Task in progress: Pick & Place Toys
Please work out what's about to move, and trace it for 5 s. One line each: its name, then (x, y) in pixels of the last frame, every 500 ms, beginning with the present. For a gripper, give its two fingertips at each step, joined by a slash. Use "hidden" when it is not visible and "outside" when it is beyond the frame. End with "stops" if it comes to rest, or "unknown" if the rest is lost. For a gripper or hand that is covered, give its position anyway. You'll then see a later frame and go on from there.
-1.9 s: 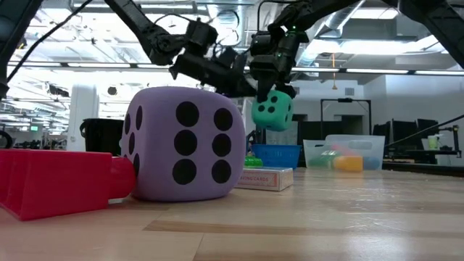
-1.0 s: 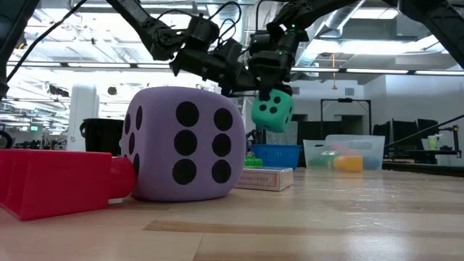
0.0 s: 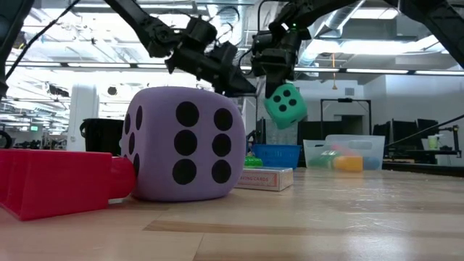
teal foam die: (285, 106) (282, 106) (276, 130) (280, 144) (282, 149) stops
small blue basket: (276, 157) (276, 157) (278, 154) (280, 143) (281, 138) stops
robot's left gripper: (257, 91)/(257, 91) (261, 82)/(261, 82) (264, 108)/(264, 108) (255, 99)/(255, 99) (239, 81)/(239, 81) (237, 86)/(237, 86) stops
robot's right gripper: (266, 97)/(273, 112) (264, 96)/(270, 111) (254, 92)/(260, 108) (252, 85)/(260, 101) (260, 68)/(267, 86) (268, 68)/(278, 86) (273, 76)/(274, 79) (273, 76)/(273, 76) (275, 92)/(275, 92) (281, 99)/(281, 99) (278, 98)/(278, 98)

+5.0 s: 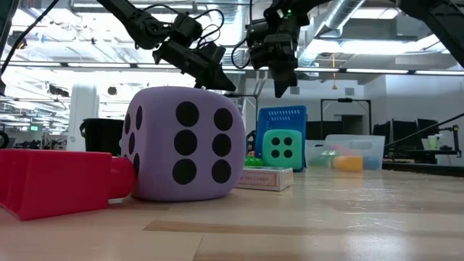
teal foam die: (282, 149) (284, 147) (288, 142) (285, 148) (283, 152) stops
small blue basket: (281, 138) (282, 139) (283, 141) (282, 150) (282, 157) stops
robot's left gripper: (235, 88)/(235, 88) (220, 95)/(220, 95) (217, 96)/(217, 96) (217, 96)/(217, 96) (223, 90)/(223, 90) (180, 56)/(180, 56) (147, 37)/(147, 37) (142, 25)/(141, 17) outside outside outside
robot's right gripper: (278, 98)/(278, 98) (279, 109)/(279, 109) (292, 128)/(292, 128) (289, 131)/(289, 131) (262, 105)/(262, 105) (236, 62)/(236, 63) (217, 35)/(220, 41) outside/(254, 4) outside outside outside

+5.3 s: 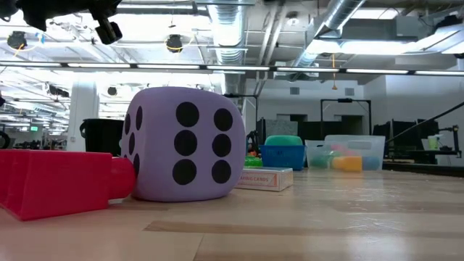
purple foam die: (183, 144) (183, 144) (183, 144) (183, 144) (183, 144) (183, 144) (182, 144) (181, 144) (283, 138) (260, 146) (260, 146)
red plastic bottle: (62, 183) (62, 183) (62, 183) (62, 183) (62, 183) (62, 183) (57, 183) (52, 183) stops
robot's left gripper: outside outside outside outside outside outside outside outside outside (143, 1)/outside (143, 1)/outside
robot's right gripper: outside outside outside outside outside/(230, 14) outside/(206, 21) (179, 12)/(242, 79) (129, 3)/(207, 92) (276, 106)/(345, 136) (235, 50)/(301, 94) (232, 66)/(287, 103)

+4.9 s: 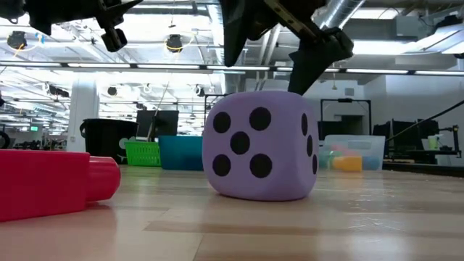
purple foam die: (260, 146) (260, 146) (260, 146) (260, 146) (260, 146) (266, 139) (294, 131) (303, 130) (311, 129) (307, 100) (291, 53)
robot's right gripper: (233, 64)/(291, 102) (240, 65)/(278, 103) (226, 61)/(260, 99) (224, 58)/(256, 98) (212, 43)/(241, 90) (211, 80)/(250, 121) (258, 110)/(286, 134) (260, 110)/(296, 134) (264, 111)/(294, 131) (270, 82)/(298, 104) (273, 37)/(298, 49)

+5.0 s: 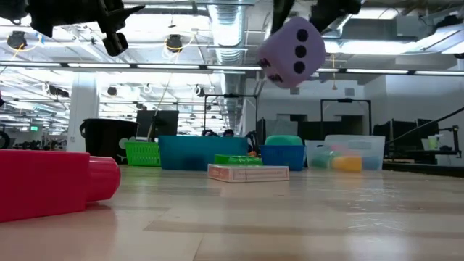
purple foam die: (291, 53) (289, 69) (323, 123) (337, 139) (341, 141) stops
robot's left gripper: (145, 7)/outside (149, 12)/outside (161, 36)/(160, 25) (164, 45)/(165, 34) stops
robot's right gripper: (273, 37)/(298, 49) (278, 52)/(299, 54) (279, 77)/(289, 76) (284, 79)/(288, 79) (304, 85)/(310, 84) (318, 97)/(340, 92) (319, 102)/(342, 98) (330, 137)/(348, 128) (338, 134)/(348, 128) (342, 121)/(343, 121) (340, 121)/(342, 121)

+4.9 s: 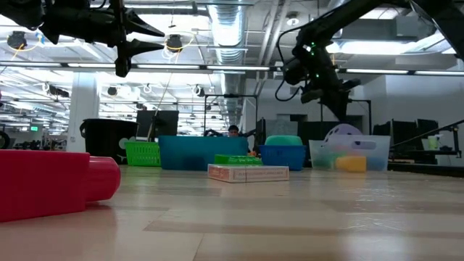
robot's left gripper: (165, 47)/(165, 37) (165, 47)/(165, 37) (163, 52)/(164, 42) (163, 52)/(164, 42) (163, 52)/(164, 42) (163, 52)/(164, 42) (163, 52)/(164, 42) (163, 52)/(164, 42) (163, 52)/(164, 42) (163, 52)/(164, 42) (160, 62)/(161, 52)
robot's right gripper: (342, 121)/(342, 121) (333, 124)/(346, 119) (327, 129)/(347, 124) (332, 142)/(350, 137) (341, 143)/(350, 140) (342, 139)/(347, 137) (327, 112)/(328, 112) (310, 96)/(310, 96) (312, 97)/(321, 97) (309, 98)/(316, 99) (323, 107)/(327, 110)

